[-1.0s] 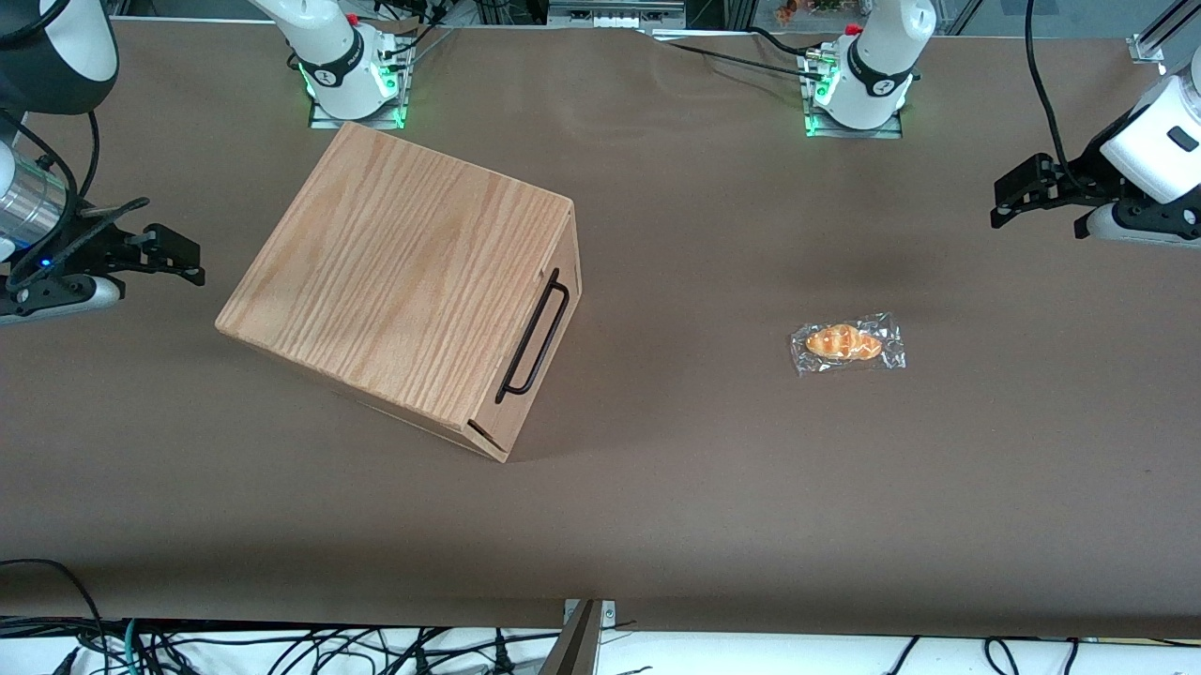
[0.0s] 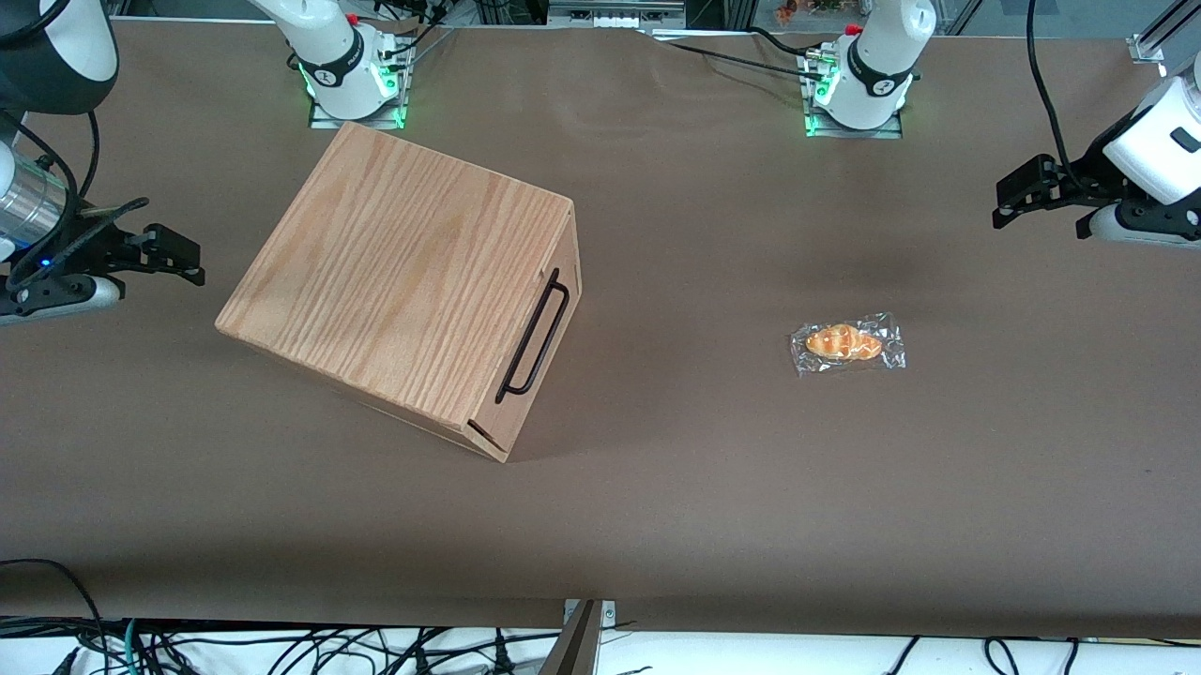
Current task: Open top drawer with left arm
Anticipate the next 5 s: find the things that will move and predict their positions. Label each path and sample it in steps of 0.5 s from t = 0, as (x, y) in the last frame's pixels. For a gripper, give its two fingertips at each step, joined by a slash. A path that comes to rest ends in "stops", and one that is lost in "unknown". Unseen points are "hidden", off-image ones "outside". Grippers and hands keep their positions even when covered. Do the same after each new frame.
wooden top drawer with black handle: (417, 292) (417, 292) (417, 292) (417, 292) (417, 292) (417, 292) (417, 292) (417, 292) (417, 292) (423, 295) (461, 309)
gripper: (997, 222)/(1075, 230) (997, 222)/(1075, 230) (995, 221)/(1073, 230) (916, 227)/(984, 242) (771, 260)/(828, 287) (650, 311)/(706, 341) (555, 327)/(609, 357) (539, 324)/(591, 354) (541, 328)/(592, 356) (544, 337)/(595, 365) (577, 354)/(630, 381)

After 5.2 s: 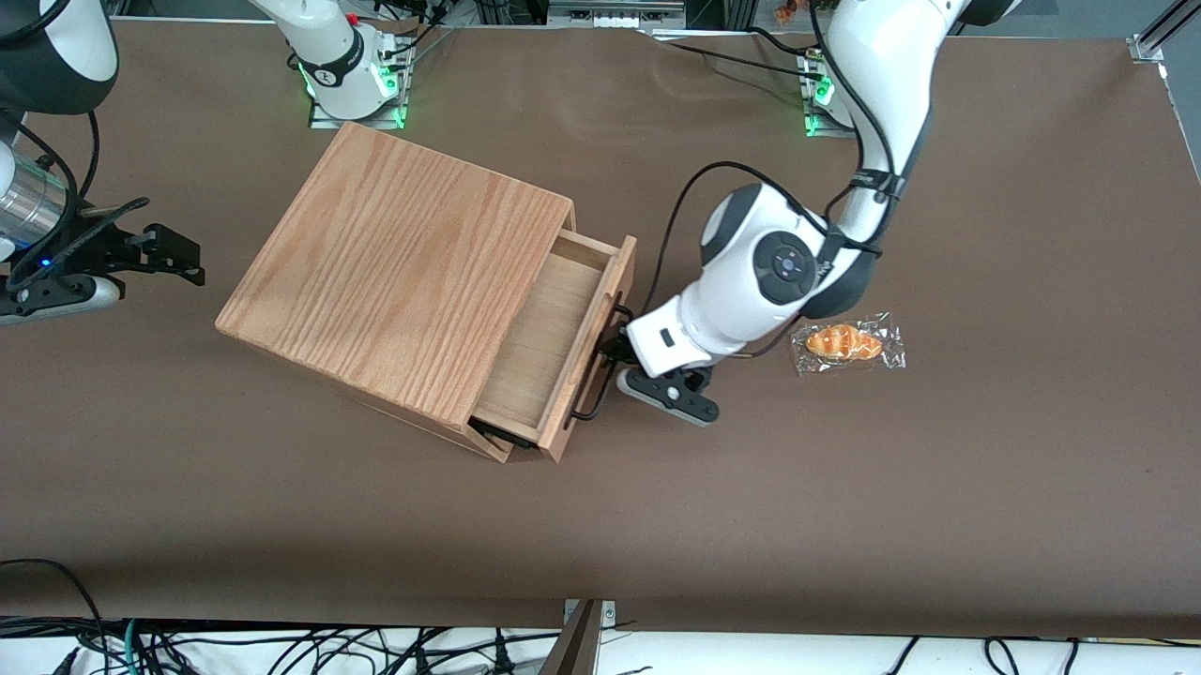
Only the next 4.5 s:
wooden top drawer with black handle: (478, 315) (501, 322) (526, 332) (541, 337) stops
gripper: (601, 363)/(653, 388) (628, 367)/(682, 389) (656, 376)/(709, 400) (670, 377)/(724, 401) (685, 354)/(741, 378) (782, 318)/(842, 339) (901, 275)/(973, 289) (988, 287)/(1064, 291) (981, 239)/(1062, 245) (981, 244)/(1058, 249)

